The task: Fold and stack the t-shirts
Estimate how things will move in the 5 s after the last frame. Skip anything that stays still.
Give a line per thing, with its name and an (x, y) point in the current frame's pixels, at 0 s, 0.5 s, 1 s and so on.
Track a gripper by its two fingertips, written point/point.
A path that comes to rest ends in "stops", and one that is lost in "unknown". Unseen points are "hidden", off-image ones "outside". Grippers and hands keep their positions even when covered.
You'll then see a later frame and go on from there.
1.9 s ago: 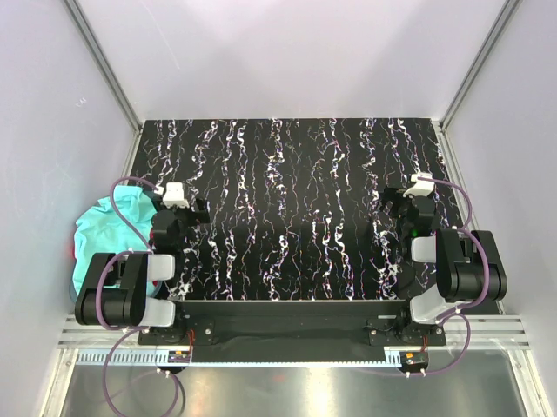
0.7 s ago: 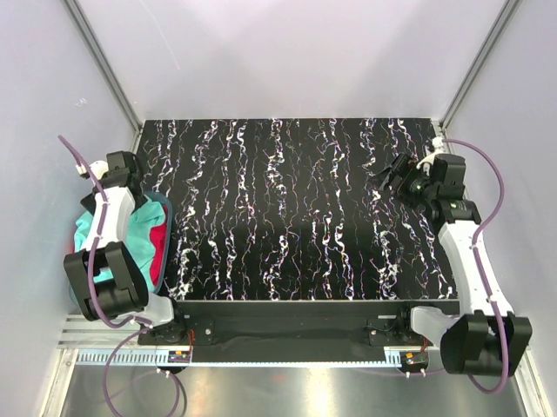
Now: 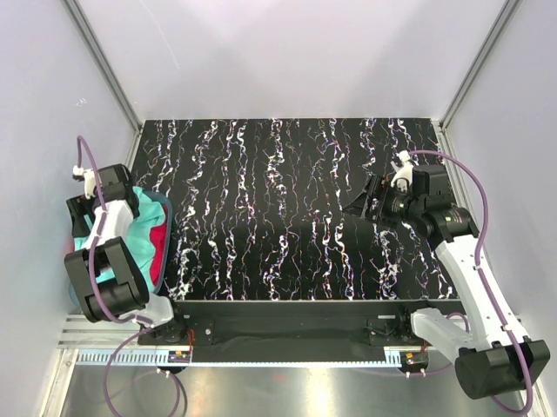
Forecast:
turquoise t-shirt: (117, 240) (117, 243) (120, 240) (166, 233) (226, 242) (245, 264) (245, 263) (244, 254) (229, 210) (250, 201) (290, 223)
robot's left gripper: (73, 236)/(94, 227) (77, 243)/(85, 240) (91, 227)/(91, 227) (182, 159)/(182, 159) (294, 244)/(308, 249) (241, 221)/(260, 222) (250, 240)/(268, 243) (262, 229)/(262, 229) (234, 134)/(234, 134) (256, 121)/(256, 121) (308, 170)/(331, 182)
robot's right gripper: (344, 210)/(363, 216) (342, 212)/(361, 216) (342, 210)/(361, 215) (341, 210)/(360, 215) (339, 222)/(358, 229) (314, 242)/(330, 248) (293, 267)/(315, 271) (308, 261)/(308, 261) (297, 234)/(297, 234) (308, 234)/(308, 234) (343, 282)/(366, 288)

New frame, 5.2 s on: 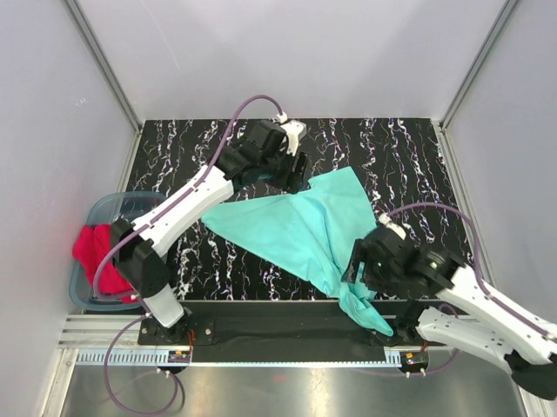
turquoise t-shirt: (310, 236) (310, 236) (310, 236) (310, 236) (311, 235) (312, 232) (308, 227) (296, 214) (283, 201) stops
robot's left gripper: (284, 178)/(303, 186) (286, 211)/(305, 216) (289, 209)/(289, 209) (279, 210)/(293, 214) (278, 203)/(278, 203) (278, 198)/(298, 203) (286, 205)/(286, 205) (255, 156)/(255, 156) (218, 245)/(222, 245) (225, 233)/(246, 231) (221, 240)/(240, 236)
robot's right gripper: (343, 278)/(368, 285) (352, 234)/(373, 247) (345, 228)/(363, 240) (342, 231)/(358, 242) (352, 225)/(352, 225) (354, 217)/(354, 217) (355, 218)/(355, 218) (357, 189)/(357, 189) (357, 174)/(367, 181) (314, 219)/(325, 222) (308, 226)/(317, 229)

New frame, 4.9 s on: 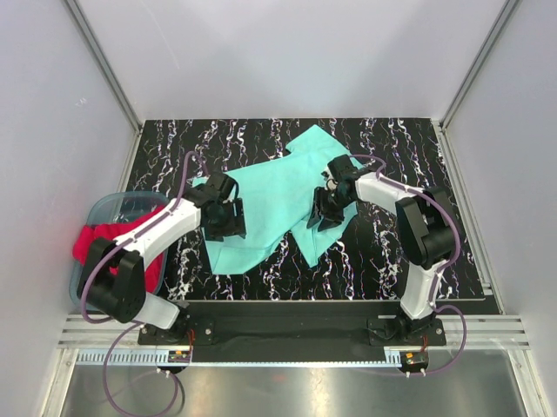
turquoise t-shirt: (280, 200) (281, 200) (284, 202) (285, 204) (285, 204) (285, 204) (285, 204) (286, 204) (288, 204) (291, 200) (295, 194)
robot's left gripper: (223, 239)/(243, 235) (212, 236)/(231, 230) (222, 246)/(237, 240) (225, 249)/(237, 244) (223, 249)/(231, 246) (227, 248)/(228, 248) (225, 248)/(227, 247) (227, 247)/(227, 247) (229, 244)/(229, 244) (229, 243)/(229, 243) (219, 210)/(219, 210)
robot's right gripper: (309, 227)/(318, 229) (316, 227)/(316, 227) (314, 248)/(315, 248) (316, 256)/(330, 255) (327, 262)/(341, 264) (332, 269)/(344, 273) (337, 277)/(347, 281) (340, 285)/(348, 289) (339, 283)/(345, 287) (340, 279)/(340, 279) (364, 229)/(364, 229)

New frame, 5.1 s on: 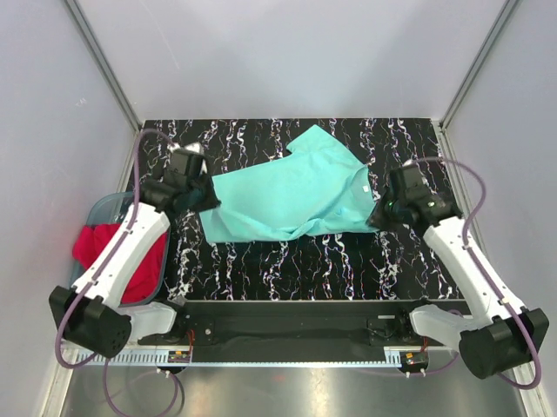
turquoise t-shirt: (296, 193) (302, 175) (313, 180) (313, 216) (306, 260) (304, 238) (301, 227) (299, 237) (299, 243) stops
robot's left gripper: (218, 203)/(218, 203) (184, 149)/(184, 149) (187, 120)/(187, 120) (95, 161)/(95, 161) (211, 140)/(211, 140) (216, 168)/(216, 168) (217, 163)/(217, 163) (210, 180)/(210, 180) (208, 204)/(208, 204) (208, 206)/(208, 206) (200, 211)/(215, 206)
robot's right gripper: (368, 223)/(368, 223) (425, 176)/(425, 176) (455, 129)/(455, 129) (540, 176)/(540, 176) (392, 125)/(392, 125) (366, 140)/(366, 140) (363, 139)/(363, 139) (370, 170)/(370, 170) (369, 210)/(369, 210) (370, 218)/(370, 218) (362, 237)/(377, 246)

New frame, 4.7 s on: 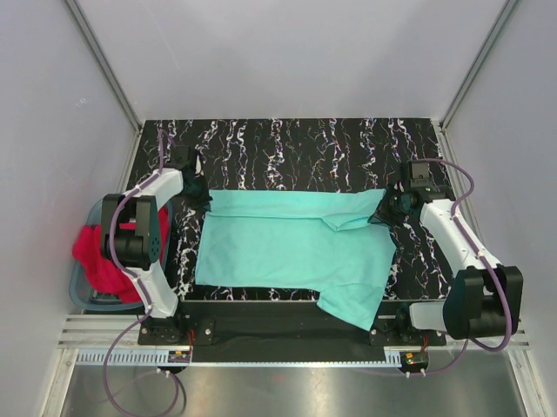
turquoise t-shirt: (299, 244) (299, 244) (299, 244) (299, 244) (300, 244) (303, 243) (305, 229) (306, 218) stops
robot's left gripper: (208, 210)/(209, 209) (216, 198)/(229, 195) (309, 222)/(314, 223) (275, 199)/(279, 199) (239, 200)/(242, 199) (233, 204)/(236, 203) (228, 190)/(234, 187) (217, 182)/(232, 177) (224, 248)/(236, 244) (210, 257)/(220, 251) (206, 259)/(214, 253)
robot's right gripper: (371, 221)/(371, 221) (366, 225)/(382, 235) (373, 210)/(378, 214) (377, 195)/(386, 201) (379, 196)/(387, 201) (389, 201)/(389, 201) (382, 177)/(382, 177) (387, 170)/(403, 180) (352, 236)/(363, 242) (355, 246)/(366, 253) (354, 242)/(364, 250)

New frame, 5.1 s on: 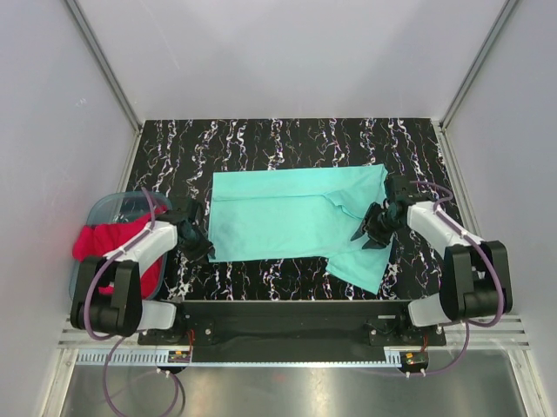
turquoise t-shirt: (306, 218) (304, 217) (304, 216) (304, 206) (302, 201) (302, 202) (302, 203) (302, 203) (300, 209) (300, 209) (295, 198)
robot's left gripper: (207, 261)/(213, 257) (206, 249)/(206, 249) (206, 243)/(206, 243) (208, 240)/(208, 240) (207, 230)/(207, 230) (208, 238)/(208, 238) (208, 241)/(208, 241) (208, 241)/(208, 241) (206, 248)/(206, 248) (204, 247)/(204, 247) (205, 223)/(205, 223)
robot's right gripper: (352, 239)/(363, 246) (343, 217)/(353, 224) (341, 182)/(349, 186) (337, 174)/(344, 178) (355, 186)/(373, 193) (364, 267)/(373, 274) (364, 265)/(373, 272) (369, 267)/(370, 267) (373, 267)/(373, 267) (373, 257)/(373, 257) (374, 210)/(374, 210)

